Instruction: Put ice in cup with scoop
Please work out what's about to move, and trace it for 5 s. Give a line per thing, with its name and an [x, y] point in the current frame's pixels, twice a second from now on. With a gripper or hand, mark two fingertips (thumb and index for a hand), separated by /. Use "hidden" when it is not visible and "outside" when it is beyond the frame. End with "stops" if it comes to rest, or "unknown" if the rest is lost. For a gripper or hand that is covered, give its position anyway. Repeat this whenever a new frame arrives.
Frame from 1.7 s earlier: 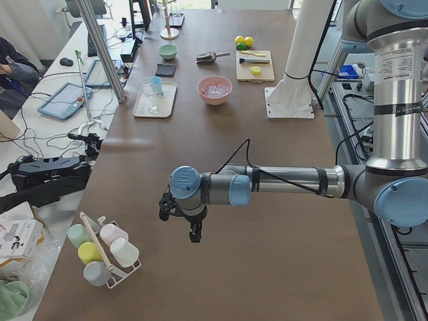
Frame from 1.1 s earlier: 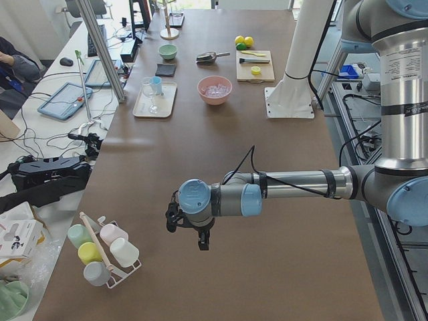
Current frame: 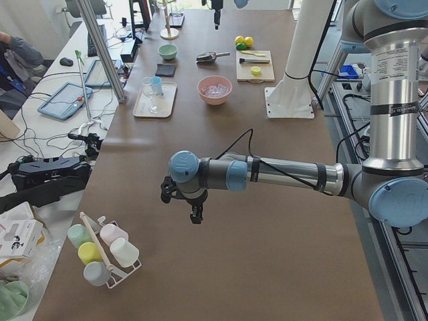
metal scoop: [209, 58] [209, 58] [209, 58] [209, 58] [209, 58] [209, 58] [209, 57] [205, 52] stops
person's hand: [1, 37]/[0, 33] [2, 37]/[0, 33] [3, 43]/[1, 41] [6, 51]/[2, 54] [8, 56]/[3, 61] [10, 57]/[5, 63] [13, 60]/[8, 66] [7, 61]/[3, 66] outside outside outside
robot's left gripper: [200, 218]/[203, 196] [196, 177]/[202, 159] [209, 146]/[212, 129] [219, 129]/[221, 114] [220, 118]/[221, 105] [214, 110]/[215, 99] [215, 105]/[215, 95] [215, 105]/[215, 97] [215, 103]/[215, 96] stops
robot's right gripper: [216, 33]/[217, 29] [223, 47]/[223, 42] [223, 55]/[223, 49] [221, 60]/[221, 53] [223, 62]/[222, 55] [223, 62]/[222, 58] [223, 61]/[223, 60] [220, 57]/[219, 55] [217, 49]/[215, 48] [216, 44]/[214, 44] [211, 41]/[209, 41]

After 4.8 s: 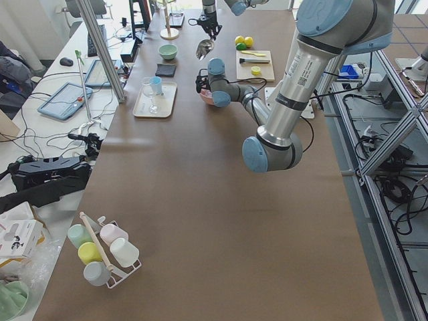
metal scoop: [205, 47] [206, 50] [207, 53] [210, 54] [213, 57] [216, 60] [219, 63] [219, 65] [219, 67] [218, 72] [216, 76]
robot's right gripper: [214, 43]/[212, 42] [209, 39]/[206, 39] [209, 41]/[205, 41] [213, 42]/[210, 42] [216, 39]/[213, 40] [221, 45]/[218, 46] [224, 47]/[221, 47] [225, 48]/[222, 48] [224, 49]/[221, 49] [221, 53]/[218, 53] [219, 58]/[216, 58]

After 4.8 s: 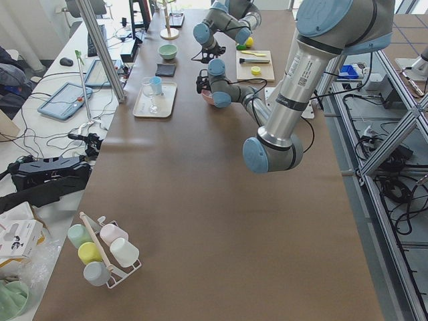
metal scoop: [217, 74] [214, 78] [212, 83] [210, 85] [210, 86] [210, 84] [210, 82] [210, 79] [210, 75] [206, 71] [198, 65]
robot's right gripper: [220, 56]/[216, 56] [218, 62]/[214, 61] [216, 67]/[213, 67] [215, 70]/[212, 69] [216, 74]/[213, 73] [216, 74]/[213, 73] [219, 71]/[216, 71] [221, 74]/[218, 73] [223, 74]/[220, 73] [219, 71]/[217, 70] [211, 65]/[208, 64]

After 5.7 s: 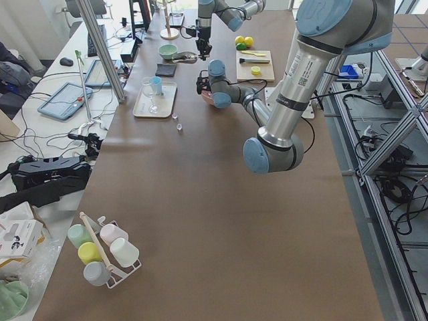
metal scoop: [188, 58] [179, 59] [171, 61] [165, 61] [163, 61] [165, 63] [167, 65] stops
robot's right gripper: [204, 62]/[202, 61] [194, 59]/[193, 58] [186, 62]/[185, 61] [183, 58]/[181, 56] [180, 57]/[179, 56] [180, 59]/[179, 57] [184, 60]/[183, 59] [187, 58]/[186, 57] stops

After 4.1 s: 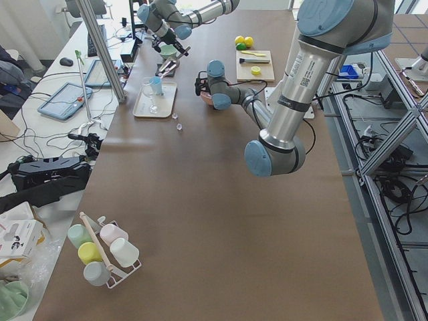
metal scoop: [170, 65] [170, 64] [169, 63] [178, 53] [188, 42] [198, 45] [205, 52] [206, 59] stops
robot's left gripper: [215, 108]/[216, 94] [213, 109]/[214, 94] [213, 109]/[213, 95] [206, 117]/[206, 102] [188, 138]/[191, 123] [173, 177]/[180, 160] [173, 213]/[182, 192] [172, 221]/[182, 199] [172, 219]/[182, 197] [173, 215]/[183, 193] [173, 214]/[183, 193]
robot's right gripper: [188, 57]/[187, 55] [187, 56]/[186, 55] [187, 55]/[186, 54] [188, 48]/[187, 47] [203, 42]/[203, 41] [216, 45]/[216, 43] [221, 56]/[221, 54] [221, 62]/[221, 60] [222, 63]/[221, 61] [221, 65]/[221, 60] [213, 56]/[213, 49]

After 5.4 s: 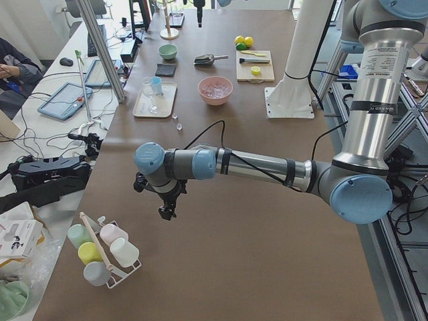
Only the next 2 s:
robot's left gripper: [174, 215]/[184, 194] [176, 217]/[185, 195] [179, 219]/[189, 197] [188, 224]/[196, 202] [189, 227]/[198, 205]
robot's right gripper: [200, 31]/[200, 24] [203, 12]/[202, 6] [208, 10]/[207, 5] stops

